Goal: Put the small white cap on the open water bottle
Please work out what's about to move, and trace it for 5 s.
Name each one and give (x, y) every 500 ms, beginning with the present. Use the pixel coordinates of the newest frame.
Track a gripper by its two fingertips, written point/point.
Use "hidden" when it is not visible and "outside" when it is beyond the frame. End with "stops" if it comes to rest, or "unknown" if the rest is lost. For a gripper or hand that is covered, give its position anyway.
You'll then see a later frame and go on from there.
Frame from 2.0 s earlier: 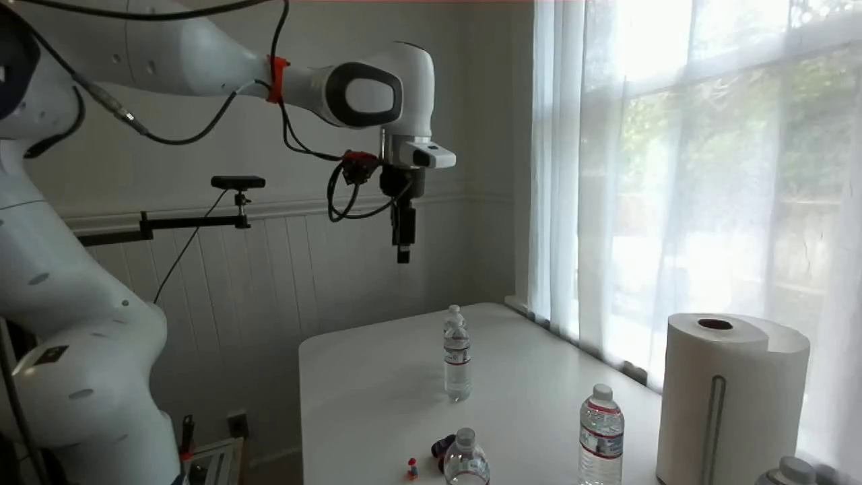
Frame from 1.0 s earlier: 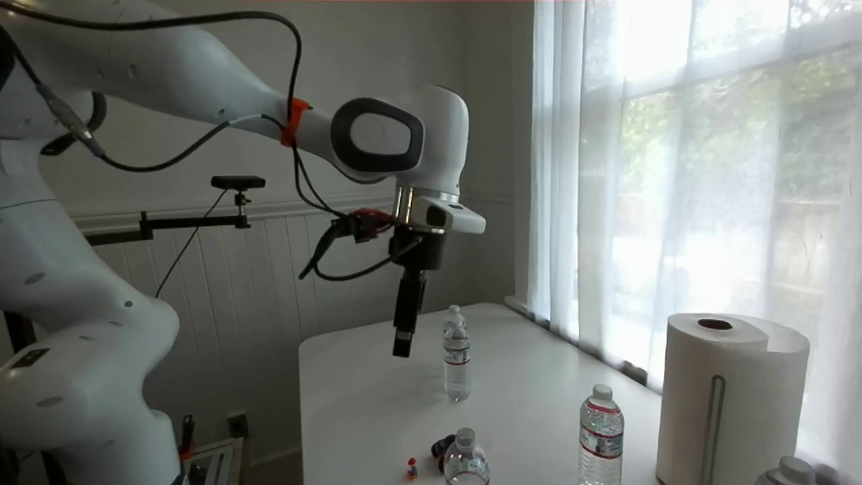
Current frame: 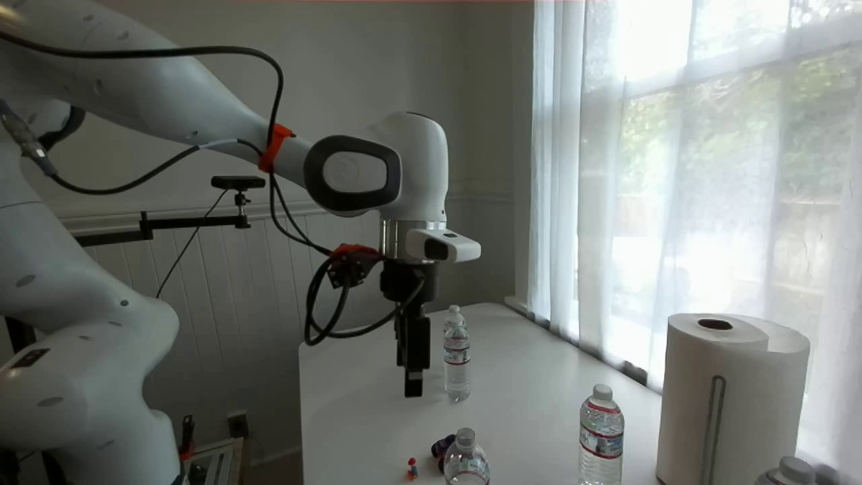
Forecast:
gripper: (414, 395)/(406, 368) (411, 446)/(398, 408) outside/(405, 467) outside outside outside outside outside outside outside outside

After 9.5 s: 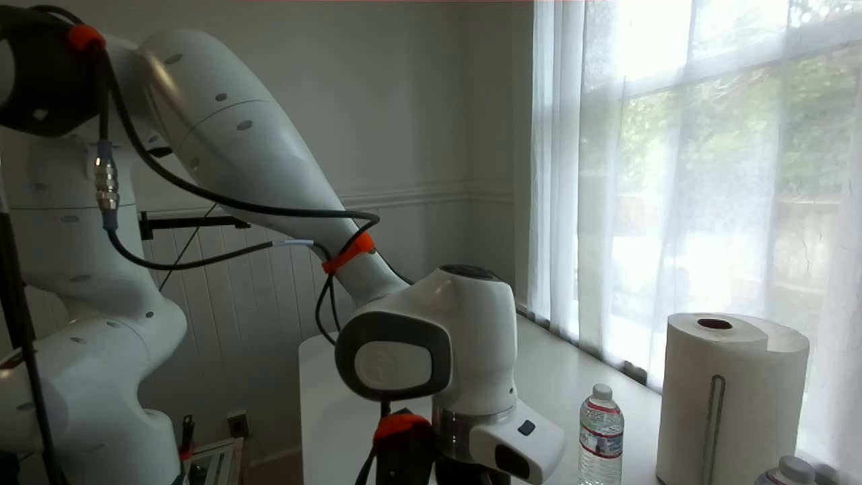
gripper: outside outside outside outside (503, 480)/(495, 466) (494, 456)/(485, 445) (482, 440)/(473, 429) (470, 436)/(462, 426) stops

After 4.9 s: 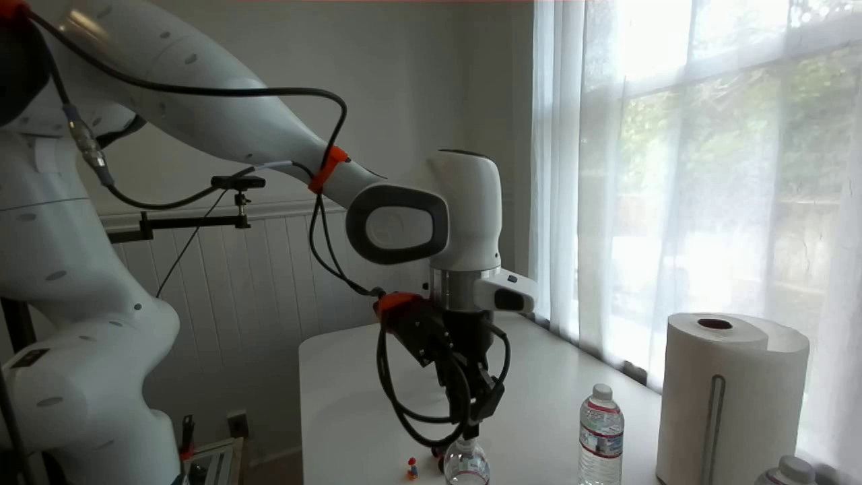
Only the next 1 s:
gripper: (471, 438)/(458, 424) (480, 443)/(451, 411) (484, 432)/(450, 396)

